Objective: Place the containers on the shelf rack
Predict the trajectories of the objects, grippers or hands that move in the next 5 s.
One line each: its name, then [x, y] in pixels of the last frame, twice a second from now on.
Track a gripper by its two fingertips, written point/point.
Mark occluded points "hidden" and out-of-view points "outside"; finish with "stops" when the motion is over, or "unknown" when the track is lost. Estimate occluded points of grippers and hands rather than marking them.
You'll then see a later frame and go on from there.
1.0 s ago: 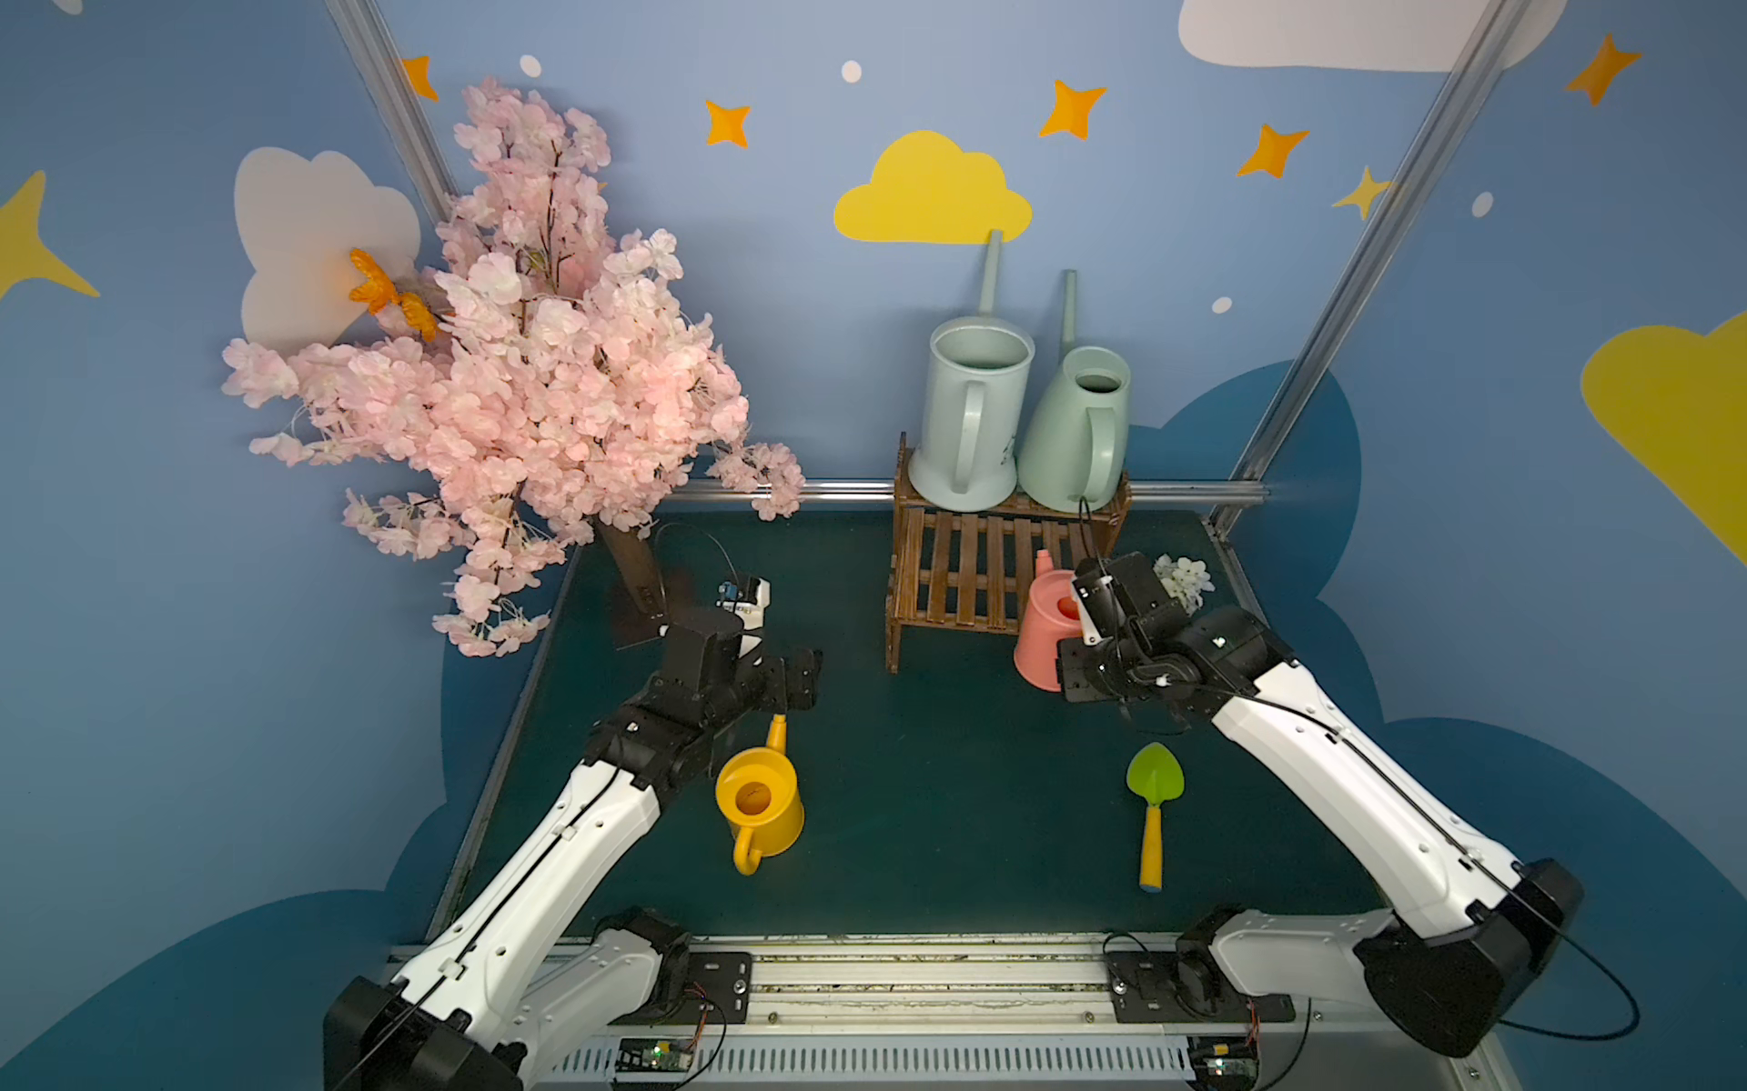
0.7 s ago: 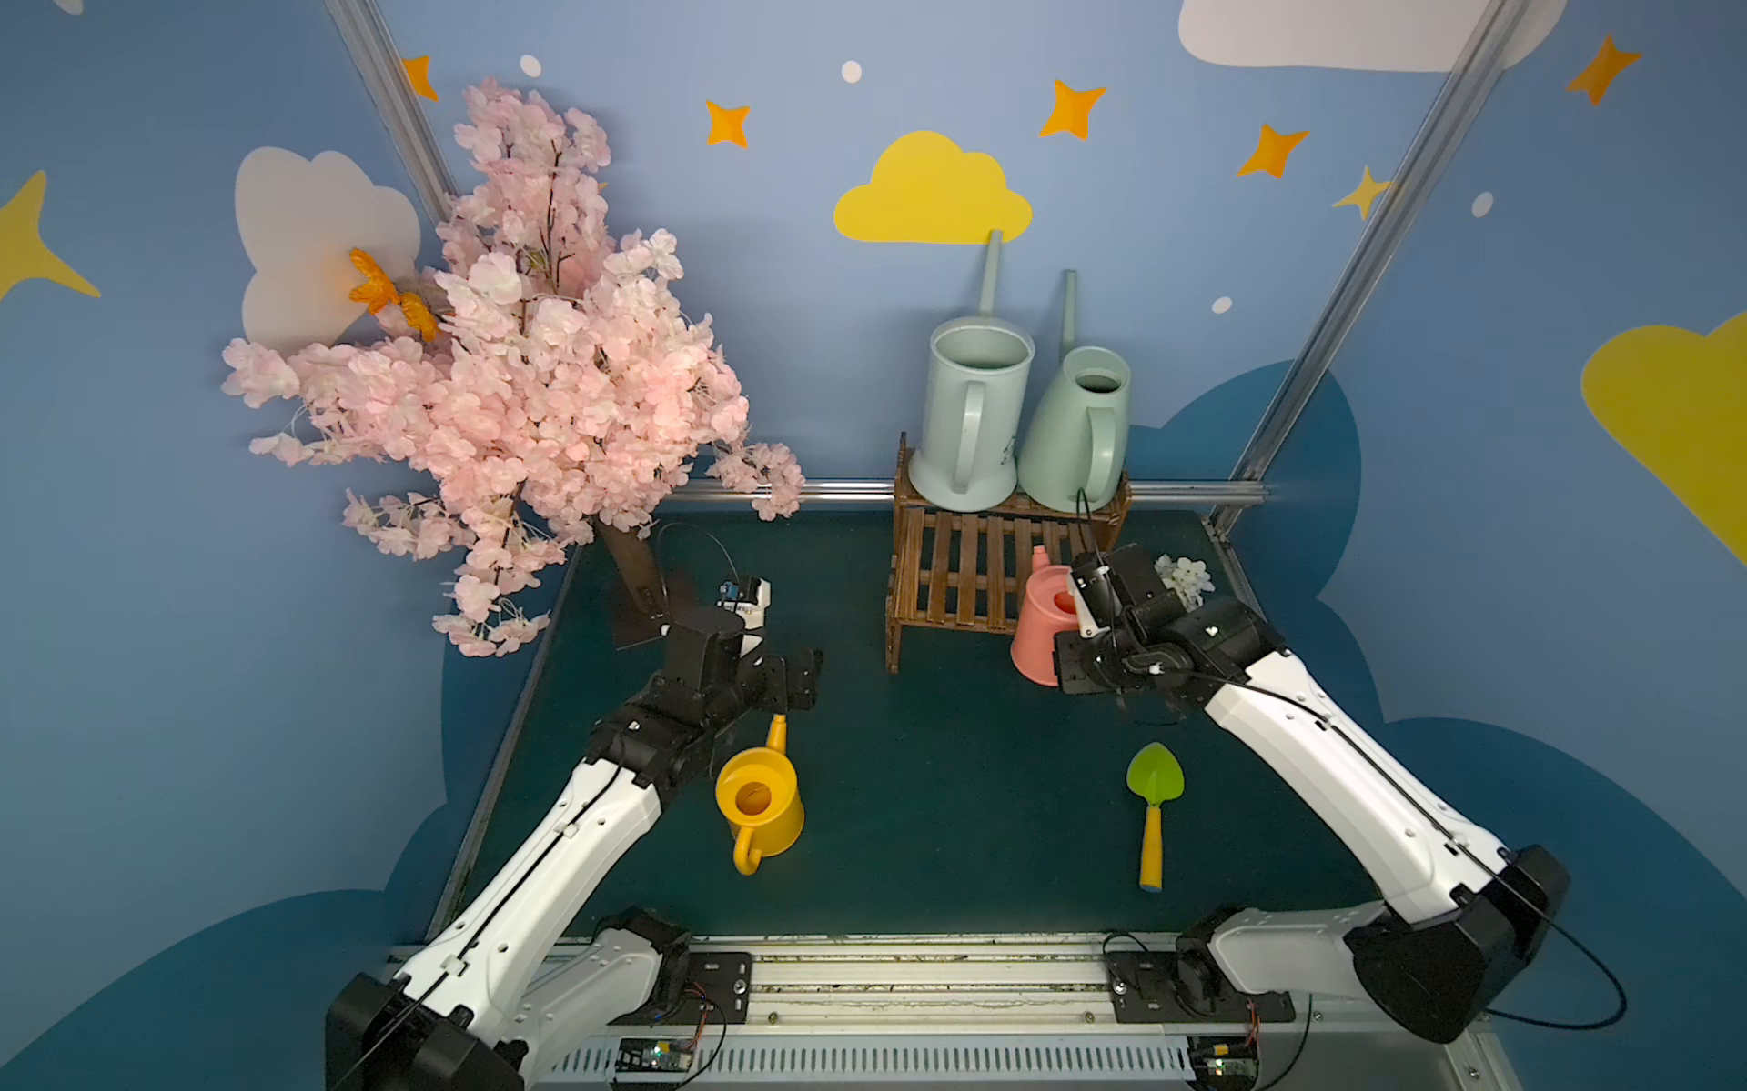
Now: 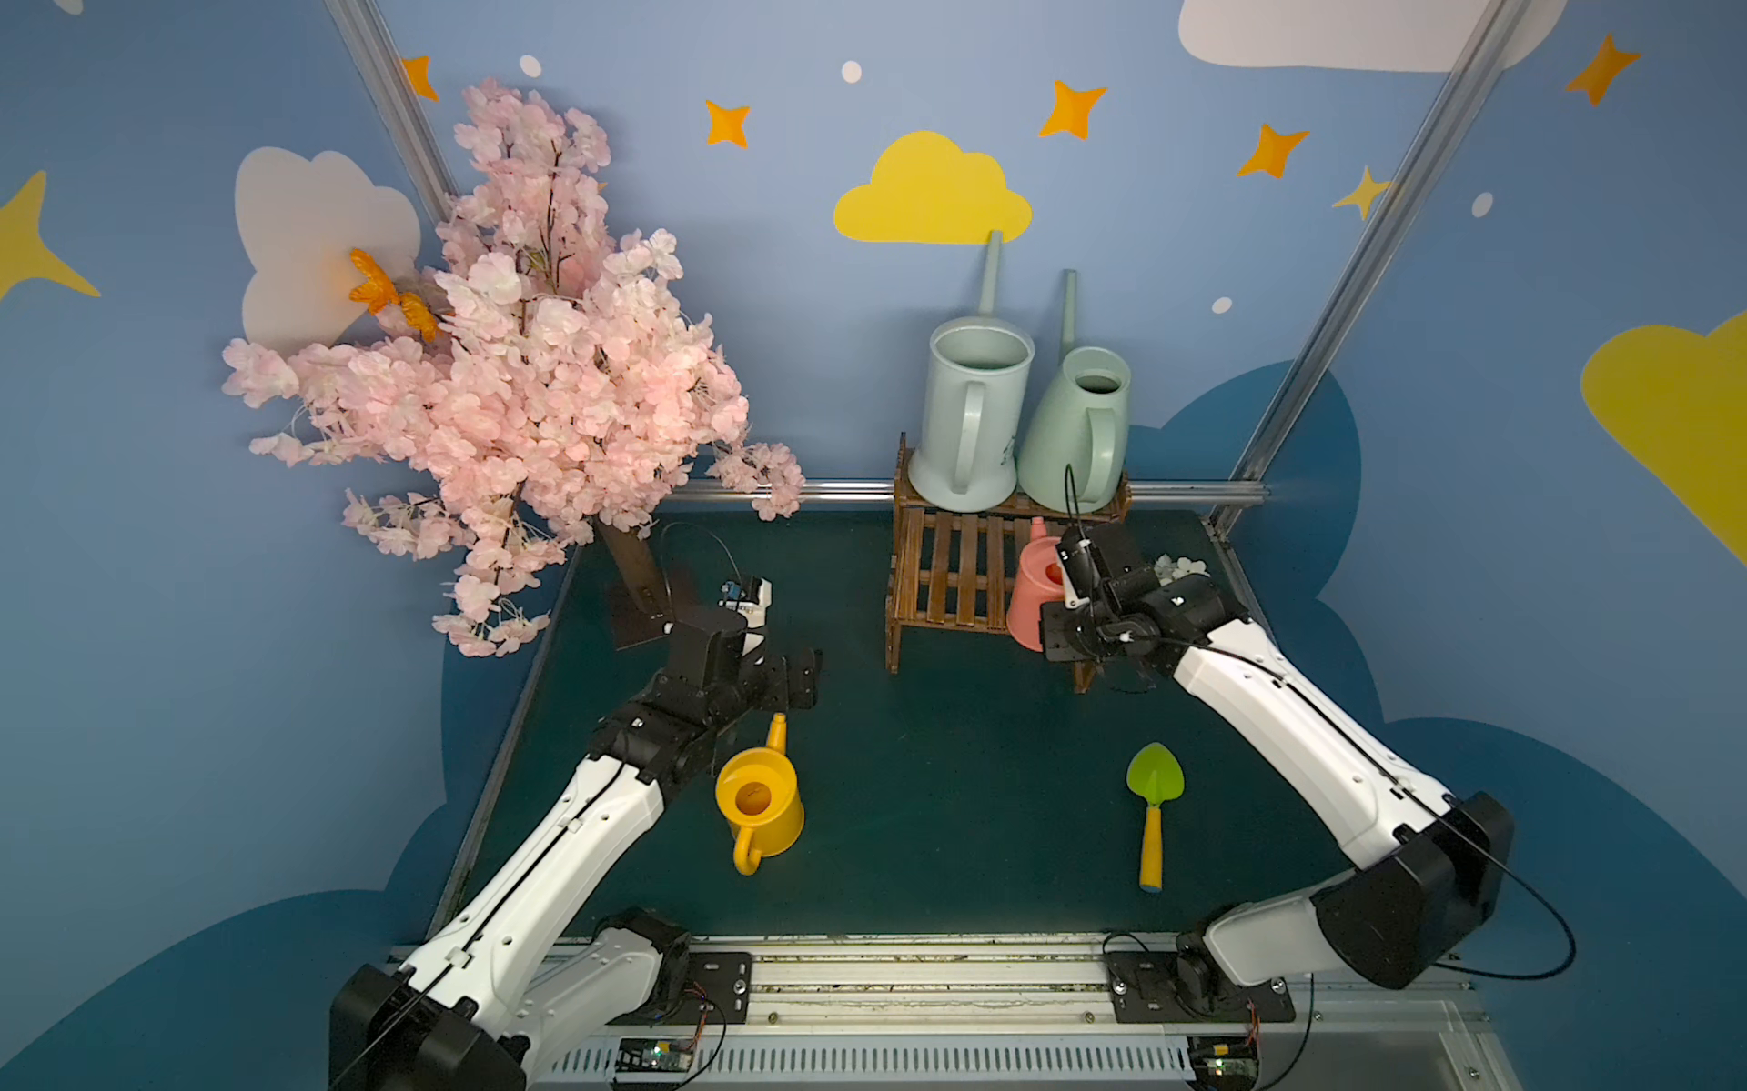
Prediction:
yellow watering can: [759, 799] [759, 799] [759, 799] [759, 799] [759, 799] [759, 798] [767, 784] [791, 754] [804, 741] [849, 706] [922, 652]
left gripper: [742, 581]/[764, 581] [742, 581]/[764, 581] [734, 588]/[760, 588] [698, 640]/[739, 639] [686, 706]/[734, 710] [708, 752]/[754, 762] [749, 758]/[774, 763] [776, 743]/[792, 748] [784, 729]/[801, 735] [828, 689]/[846, 695] [906, 629]/[922, 637]
right gripper: [1056, 573]/[1073, 567] [1052, 561]/[1068, 555] [1048, 554]/[1067, 548] [1064, 562]/[1089, 557] [1096, 576]/[1125, 572] [1124, 581]/[1155, 578] [1156, 593]/[1189, 590] [1161, 598]/[1194, 595] [1168, 601]/[1201, 599] [1181, 607]/[1214, 607] [1189, 612]/[1222, 612]

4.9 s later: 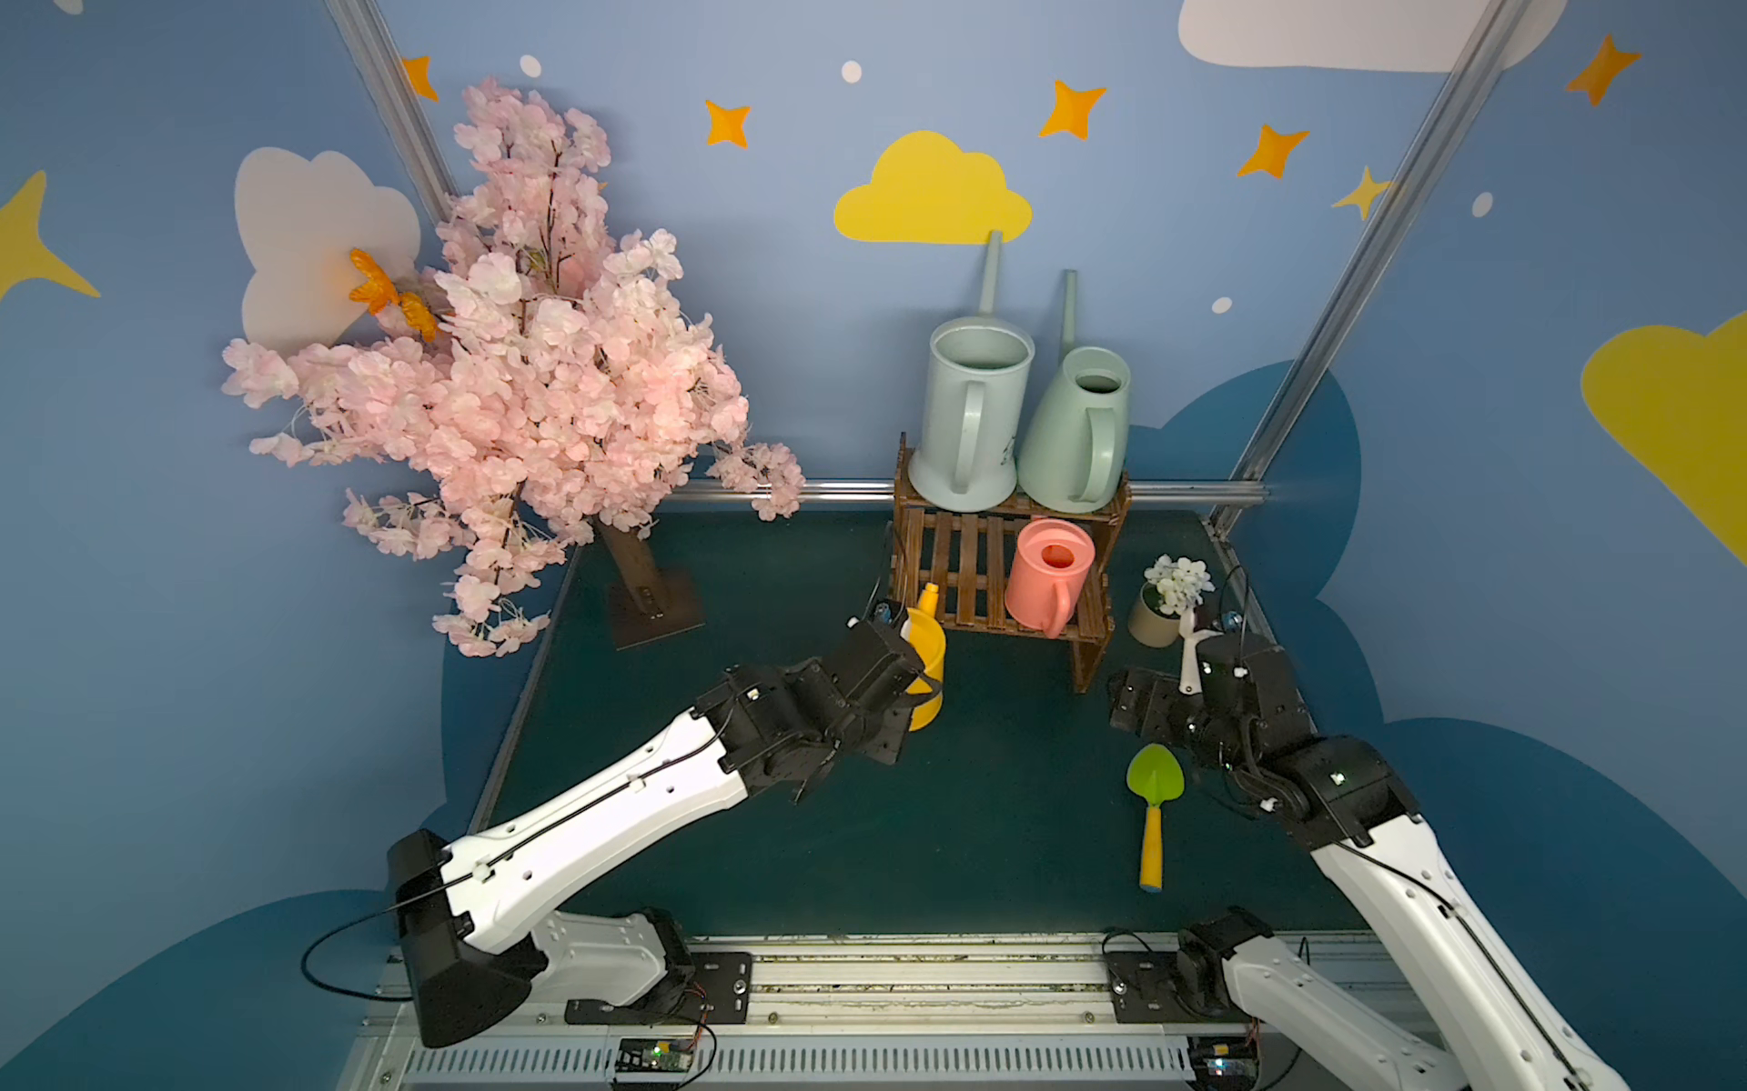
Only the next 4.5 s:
yellow watering can: [909, 666] [958, 614] [958, 592] [958, 589] [963, 576] [961, 568] stops
left gripper: [890, 644]/[906, 652] [950, 589]/[966, 597] [953, 565]/[969, 573] [960, 557]/[977, 565] [966, 549]/[982, 557] [964, 541]/[980, 549] [902, 563]/[932, 574] [774, 614]/[797, 618] [717, 638]/[739, 640] [714, 628]/[734, 631]
right gripper: [1187, 611]/[1220, 611] [1193, 614]/[1226, 614] [1196, 616]/[1228, 616] [1196, 616]/[1228, 616] [1191, 614]/[1223, 614] [1185, 611]/[1218, 611] [1198, 616]/[1229, 616] [1232, 628]/[1258, 628] [1220, 645]/[1246, 647] [1178, 625]/[1201, 628]

